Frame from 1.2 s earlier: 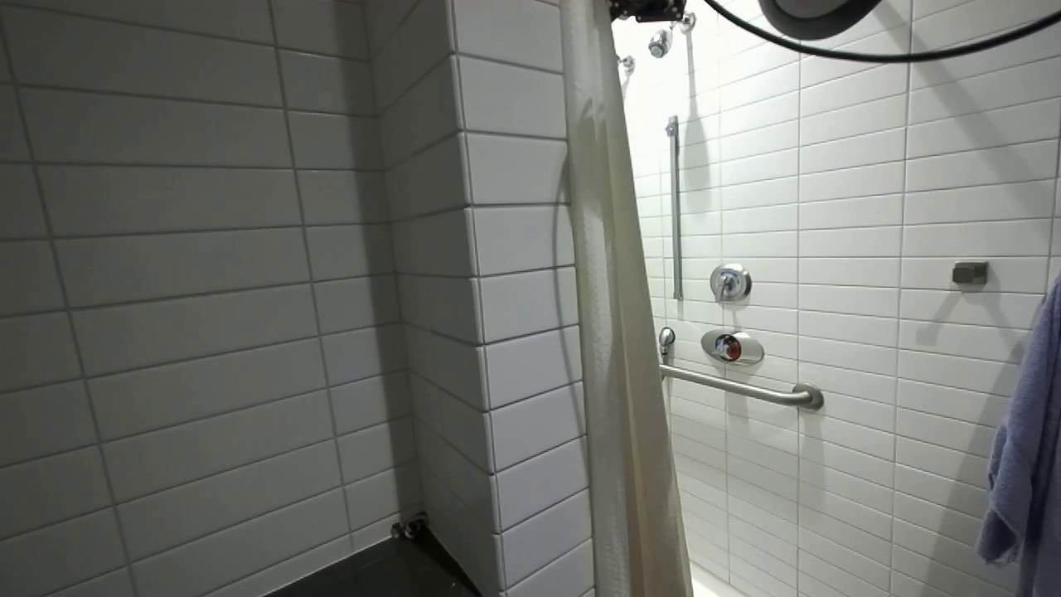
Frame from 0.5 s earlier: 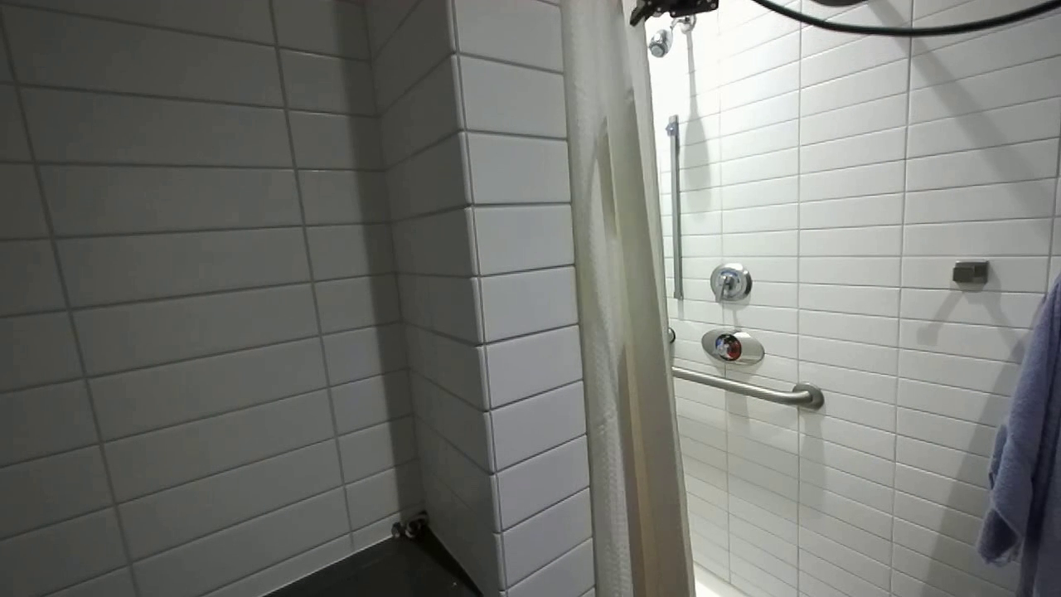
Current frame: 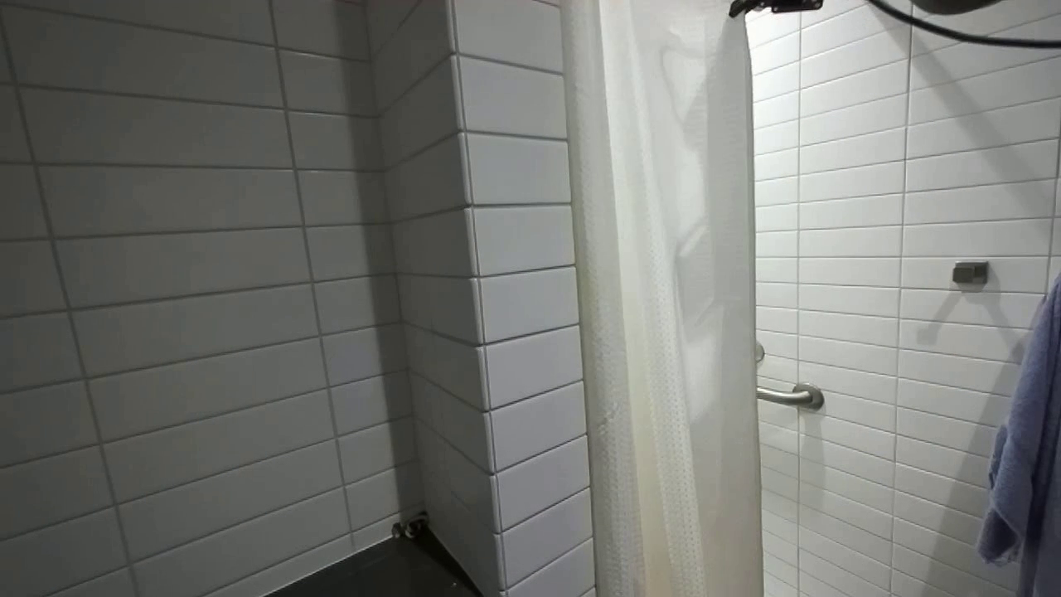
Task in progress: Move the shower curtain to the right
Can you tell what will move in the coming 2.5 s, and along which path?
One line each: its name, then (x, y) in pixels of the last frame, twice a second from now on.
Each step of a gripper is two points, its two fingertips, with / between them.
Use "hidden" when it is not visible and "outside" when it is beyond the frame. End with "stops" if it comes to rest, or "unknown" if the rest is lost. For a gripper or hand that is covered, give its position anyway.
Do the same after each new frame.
white shower curtain: (666, 295) (671, 308) (661, 304) (648, 297) stops
gripper: (734, 14)/(735, 15) (803, 41)/(809, 46) (811, 57)/(822, 69) stops

